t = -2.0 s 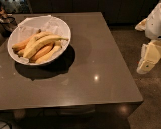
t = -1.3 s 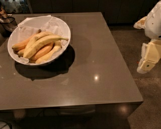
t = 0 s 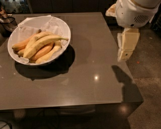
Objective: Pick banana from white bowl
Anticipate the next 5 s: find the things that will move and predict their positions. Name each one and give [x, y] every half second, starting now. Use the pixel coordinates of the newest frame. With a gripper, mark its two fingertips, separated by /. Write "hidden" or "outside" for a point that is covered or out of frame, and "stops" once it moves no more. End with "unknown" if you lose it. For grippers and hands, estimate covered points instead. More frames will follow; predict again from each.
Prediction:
robot gripper: [121, 60]/[107, 14] [111, 51]/[96, 6] [104, 46]/[87, 3] [97, 45]/[81, 4] [88, 43]/[73, 7] [82, 41]/[65, 8] [76, 41]/[59, 8] [65, 39]/[48, 13] [56, 40]/[44, 21] [55, 43]/[43, 25] [53, 46]/[42, 29]

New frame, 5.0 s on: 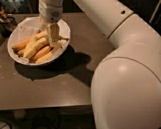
robot gripper: [53, 46]/[42, 29] [53, 48]/[41, 32] [52, 50]/[41, 34] [52, 52]/[41, 36] [53, 53]/[43, 37] [55, 55]/[44, 38] [54, 55]/[45, 39] [51, 51]/[46, 40] [50, 48]/[47, 41] [50, 48]/[47, 40] [50, 46]/[46, 38]

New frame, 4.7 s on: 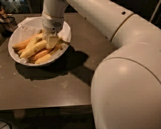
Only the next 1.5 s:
yellow banana: [41, 46] [41, 44] [39, 42] [35, 40]
robot gripper: [50, 48]/[47, 40] [50, 45]/[46, 37] [48, 43]/[43, 34] [45, 41]/[40, 31]

